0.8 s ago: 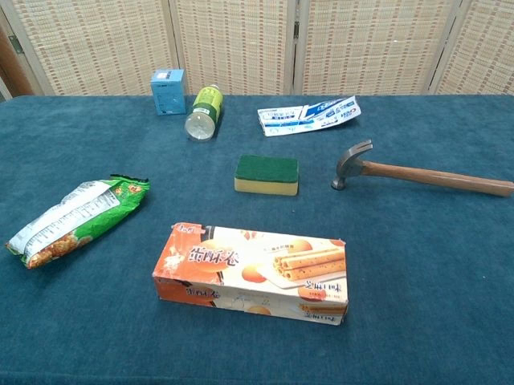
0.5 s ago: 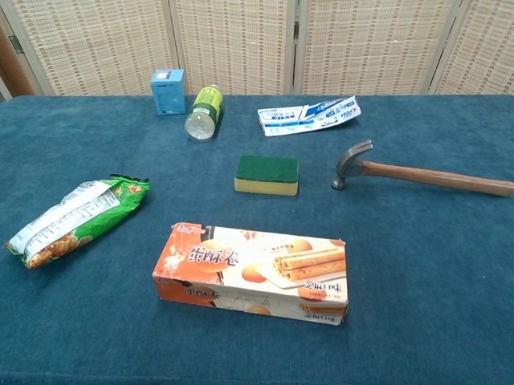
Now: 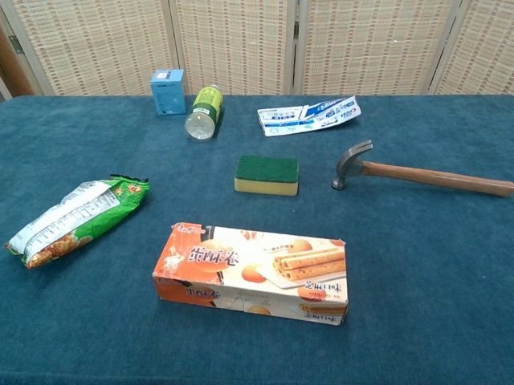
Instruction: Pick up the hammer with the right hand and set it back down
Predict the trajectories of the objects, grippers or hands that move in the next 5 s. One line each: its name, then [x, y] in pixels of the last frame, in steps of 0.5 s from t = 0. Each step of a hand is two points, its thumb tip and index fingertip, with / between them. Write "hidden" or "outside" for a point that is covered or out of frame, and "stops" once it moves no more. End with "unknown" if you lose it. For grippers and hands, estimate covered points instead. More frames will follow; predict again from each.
claw hammer with wooden handle: [416, 172] [416, 172] [416, 172] [416, 172] [416, 172] [416, 173] [417, 173] [412, 164] [407, 150] [406, 141] [380, 135]
five-fingered robot hand: outside [473, 151]/[447, 115] [429, 169]/[408, 138] [393, 183]/[376, 158] [388, 181]/[376, 166] [387, 178]/[377, 172] [388, 177]/[379, 178] [388, 170]/[379, 172] [387, 158]/[379, 161] [388, 148]/[379, 152] [362, 141]/[351, 146]

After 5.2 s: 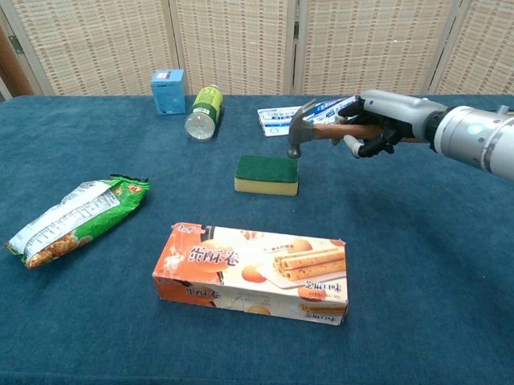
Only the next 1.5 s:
claw hammer with wooden handle: [365, 132] [350, 144] [375, 132] [396, 143]
five-fingered robot hand: [346, 138]/[335, 143] [329, 149]/[320, 155] [352, 138]/[342, 143] [378, 142]/[365, 124]

